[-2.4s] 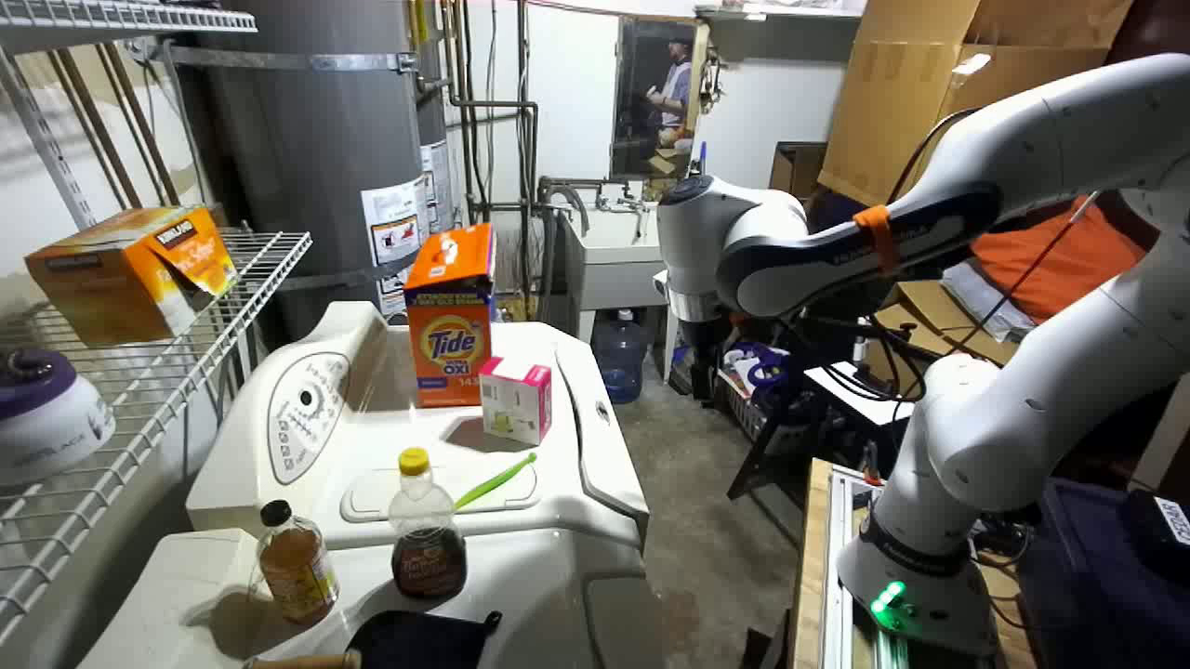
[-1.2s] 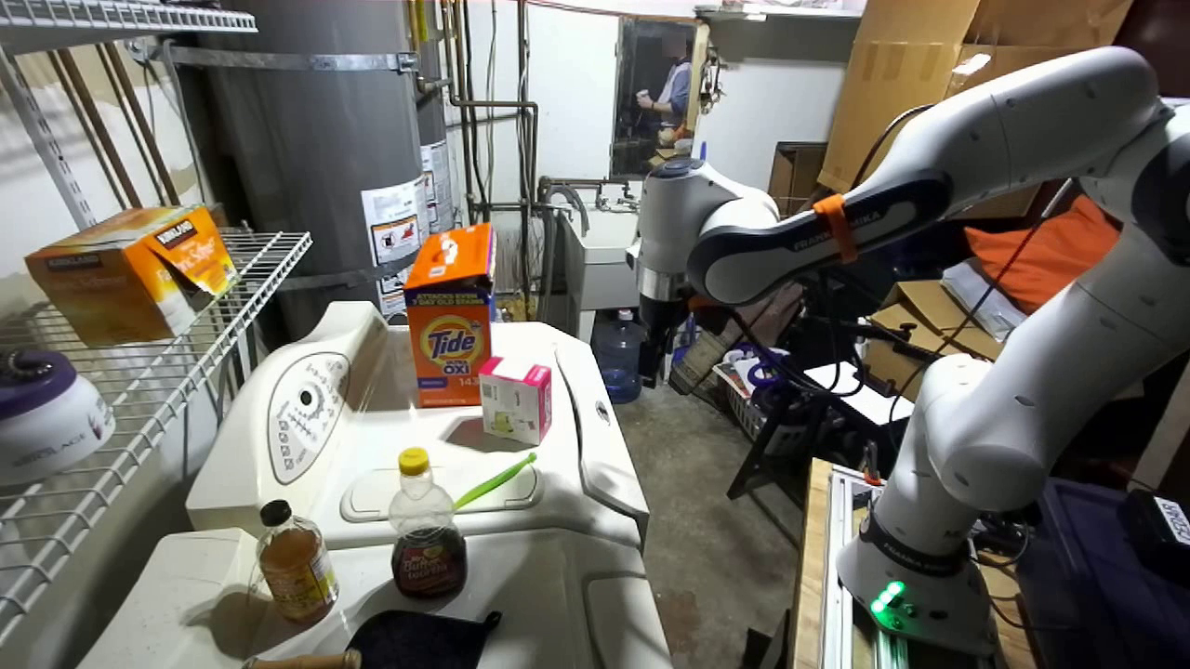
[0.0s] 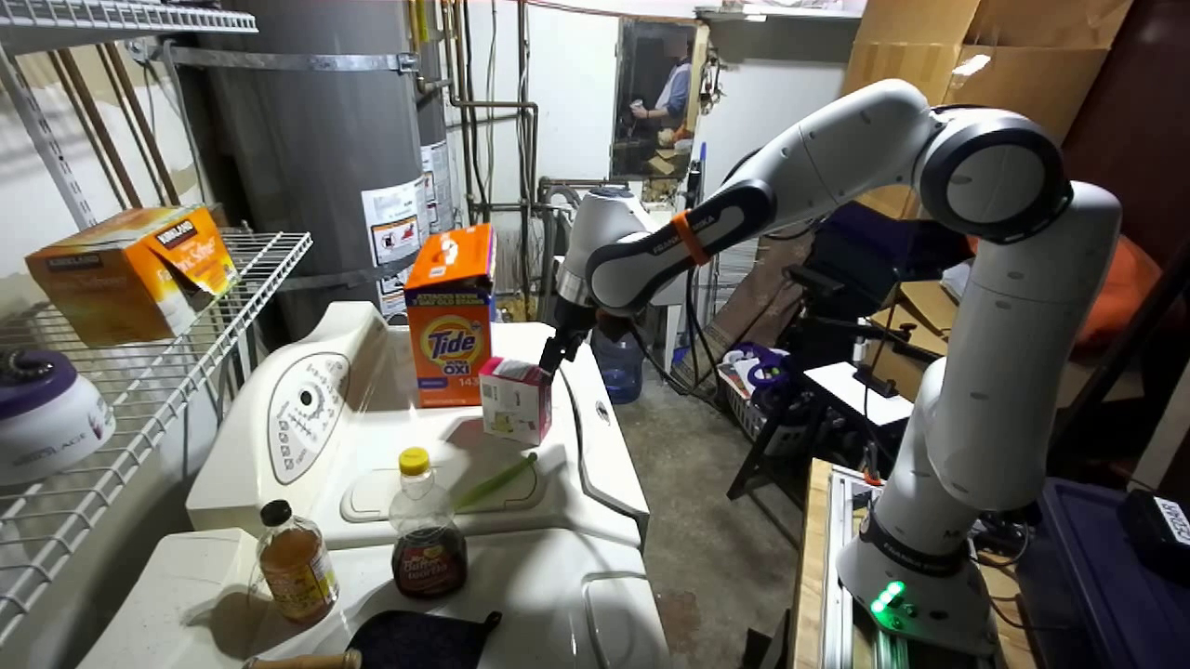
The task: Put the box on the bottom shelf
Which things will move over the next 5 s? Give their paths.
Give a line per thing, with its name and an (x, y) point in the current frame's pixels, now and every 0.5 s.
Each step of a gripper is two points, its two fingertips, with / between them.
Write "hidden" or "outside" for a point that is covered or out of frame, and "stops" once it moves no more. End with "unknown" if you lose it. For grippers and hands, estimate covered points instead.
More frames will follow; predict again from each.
gripper: (568, 360)/(548, 382) (564, 362)/(544, 383) (559, 365)/(540, 388) (556, 376)/(539, 397) (552, 378)/(537, 397) (548, 376)/(531, 397) stops

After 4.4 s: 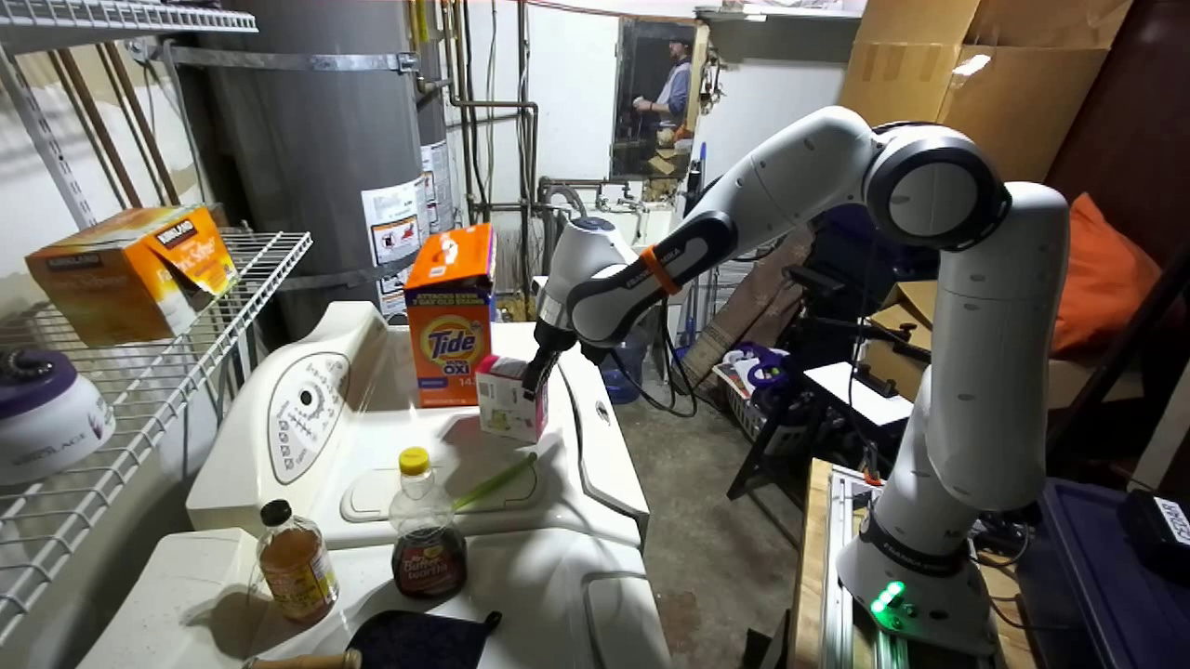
pink and white box: (511, 400) (509, 400) (508, 400) (512, 400) (505, 401) (491, 405) (478, 407) (472, 407) (452, 405) (390, 400) (218, 409)
gripper: (543, 378)/(530, 397) (542, 379)/(529, 398) (535, 375)/(523, 394) (523, 360)/(511, 381) (508, 353)/(496, 378) (493, 355)/(481, 382) (480, 354)/(469, 381) (473, 353)/(462, 381) (469, 351)/(458, 380) (402, 344)/(395, 378) (264, 318)/(265, 367)

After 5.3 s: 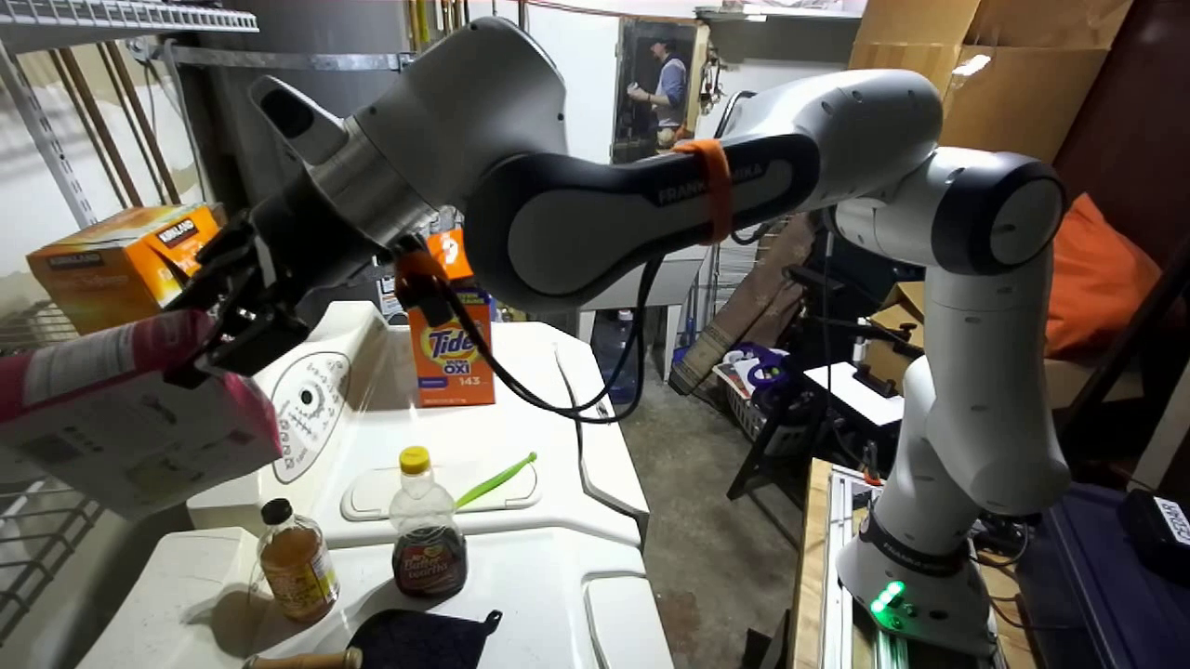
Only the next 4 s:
pink and white box: (126, 414) (84, 430) (44, 447) (29, 470) (13, 493) (1, 511) stops
gripper: (173, 323)/(178, 379) (151, 328)/(155, 383) (52, 325)/(47, 387) outside outside outside outside outside (88, 328)/(20, 421)

